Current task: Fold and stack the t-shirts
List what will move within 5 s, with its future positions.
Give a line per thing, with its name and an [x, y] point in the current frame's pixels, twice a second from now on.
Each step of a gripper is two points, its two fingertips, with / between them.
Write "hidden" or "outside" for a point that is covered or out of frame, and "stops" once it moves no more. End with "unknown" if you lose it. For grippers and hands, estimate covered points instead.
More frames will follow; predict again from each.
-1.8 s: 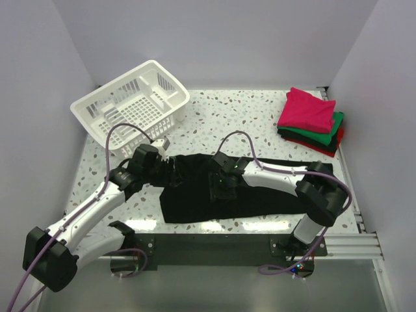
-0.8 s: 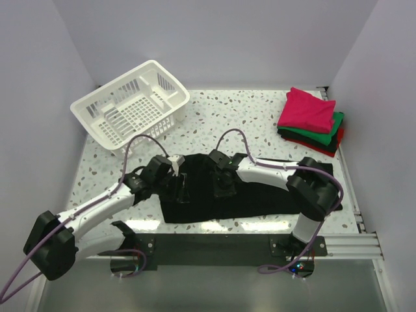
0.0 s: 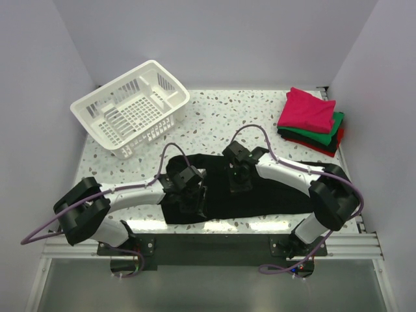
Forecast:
robot's left gripper: [197, 214]/[206, 215] [194, 212]/[203, 212] [197, 208]/[197, 208] [198, 203]/[198, 203] [201, 213]/[201, 213] [178, 183]/[191, 180] [173, 166]/[187, 163] [179, 158]/[189, 155] [179, 158]/[184, 157] [178, 158]/[178, 158] [177, 158]/[178, 158]
robot's right gripper: [233, 196]/[233, 196] [234, 197]/[234, 197] [234, 197]/[234, 197] [238, 201]/[238, 201] [239, 205]/[239, 205] [240, 206]/[240, 206] [240, 205]/[241, 205] [241, 205]/[241, 205] [241, 205]/[241, 205] [250, 189]/[264, 188] [274, 180]/[288, 182]

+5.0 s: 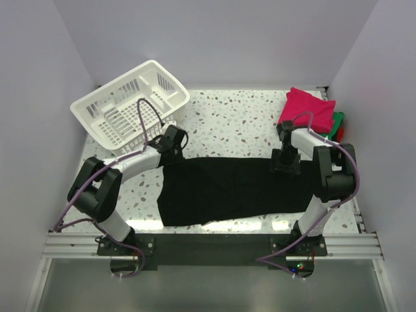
robot's left gripper: [177, 158]/[177, 158] [173, 155]/[173, 155] [164, 148]/[171, 147] [166, 153]/[178, 152] [167, 154]/[180, 153] [164, 161]/[177, 160] [162, 160]/[174, 159] [168, 167]/[179, 166] [170, 174]/[177, 172] [187, 170]/[199, 171] [213, 192]/[227, 196]
robot's right gripper: [274, 179]/[289, 181] [275, 179]/[289, 182] [275, 179]/[289, 182] [257, 173]/[272, 173] [239, 200]/[252, 200] [233, 204]/[241, 204] [238, 201]/[239, 201] [239, 197]/[240, 197] [239, 179]/[240, 179] [229, 170]/[229, 171] [226, 167]/[226, 167]

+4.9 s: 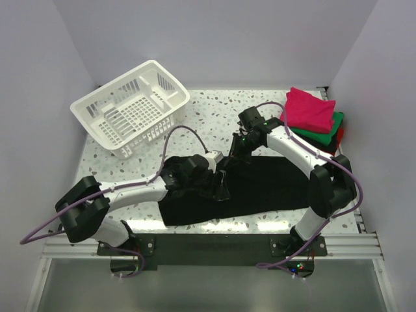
robot's left gripper: [216, 191]/[229, 196] [179, 179]/[196, 176] [162, 172]/[179, 168] [156, 171]/[174, 166] stops
robot's right gripper: [225, 167]/[226, 167] [236, 171]/[239, 172] [235, 195]/[244, 195] [223, 205]/[234, 205] [216, 190]/[224, 190] [217, 194]/[227, 193] [215, 195]/[221, 195] [207, 184]/[215, 184] [209, 196]/[219, 194] [206, 193]/[215, 190] [212, 192]/[216, 191]

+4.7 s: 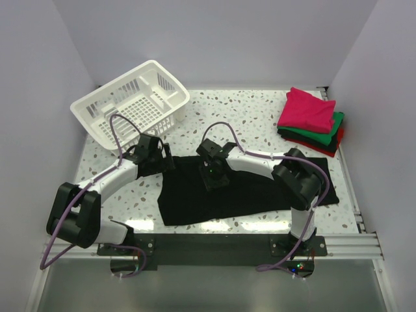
robot's left gripper: [156, 171]/[173, 166] [155, 172]/[173, 167] [156, 172]/[173, 167] [154, 174]/[171, 170] [148, 175]/[166, 171] [148, 165]/[167, 160] [155, 164]/[173, 158] [157, 166]/[169, 162] [162, 168]/[168, 166] [165, 169]/[166, 168] [162, 165]/[163, 165]
robot's right gripper: [208, 194]/[216, 192] [213, 191]/[216, 190] [221, 186]/[221, 186] [236, 188]/[236, 188] [244, 195]/[245, 195] [239, 205]/[239, 205] [236, 209]/[236, 209] [236, 210]/[236, 210] [234, 211]/[236, 210] [245, 185]/[261, 183] [264, 169]/[276, 170]

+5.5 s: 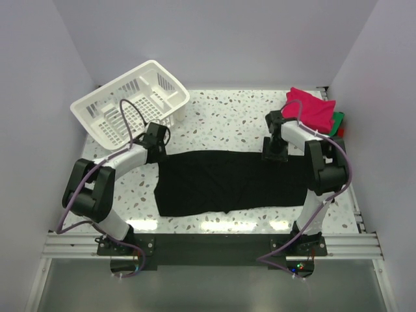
robot's left gripper: [159, 158]/[161, 158] [158, 150]/[166, 149] [172, 152]/[186, 150] [174, 166]/[188, 163] [174, 166]/[188, 163] [174, 165]/[188, 163] [174, 165]/[188, 163] [173, 165]/[188, 163] [172, 165]/[186, 162] [172, 165]/[186, 163] [171, 161]/[186, 159]
robot's right gripper: [267, 166]/[278, 167] [266, 163]/[278, 164] [251, 173]/[260, 173] [244, 180]/[251, 181] [242, 180]/[248, 181] [240, 178]/[245, 178] [240, 176]/[243, 176] [242, 177]/[242, 177] [245, 177]/[245, 177] [247, 191]/[247, 191] [243, 183]/[254, 183]

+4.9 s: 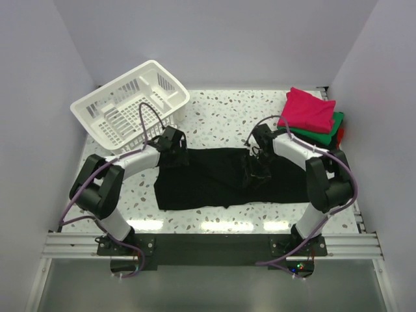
robot's left gripper: [170, 164]/[186, 162] [170, 148]/[187, 145] [163, 155]/[180, 152] [161, 157]/[179, 152] [161, 159]/[178, 155] [160, 158]/[178, 154] [159, 158]/[176, 154] [159, 158]/[176, 154] [159, 159]/[177, 154] [165, 160]/[182, 156] [185, 175]/[201, 172]
robot's right gripper: [244, 187]/[253, 187] [225, 198]/[233, 194] [221, 208]/[230, 203] [224, 206]/[227, 204] [223, 204]/[225, 203] [218, 207]/[224, 204] [222, 205]/[224, 204] [219, 202]/[220, 202] [210, 210]/[211, 209] [215, 201]/[225, 196] [236, 173]/[249, 172]

